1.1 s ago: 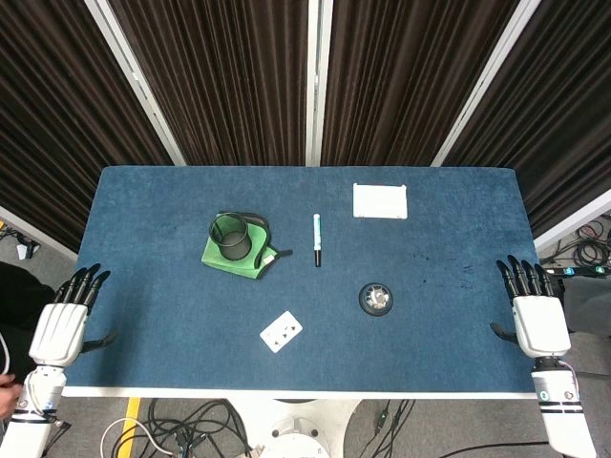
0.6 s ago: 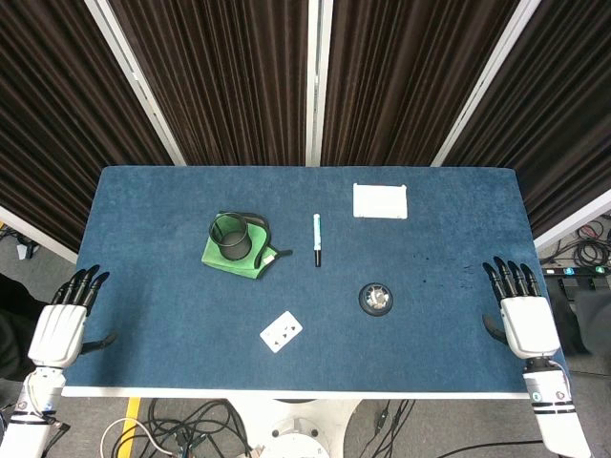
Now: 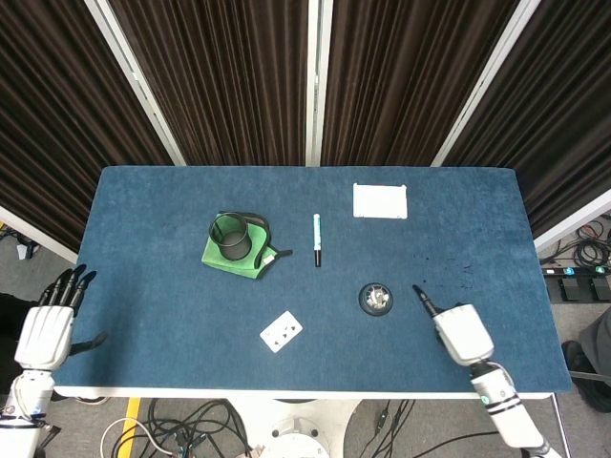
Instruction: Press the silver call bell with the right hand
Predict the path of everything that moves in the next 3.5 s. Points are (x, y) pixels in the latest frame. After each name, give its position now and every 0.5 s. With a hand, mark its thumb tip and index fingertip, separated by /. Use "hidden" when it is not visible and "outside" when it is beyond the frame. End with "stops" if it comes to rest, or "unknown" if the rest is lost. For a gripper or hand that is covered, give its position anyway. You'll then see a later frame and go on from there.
right robot hand: (440, 325)/(414, 286) (413, 324)/(387, 292) (401, 324)/(376, 293) (402, 324)/(377, 292) (405, 323)/(379, 291) (405, 323)/(379, 291) (417, 321)/(393, 285) (462, 307)/(444, 256)

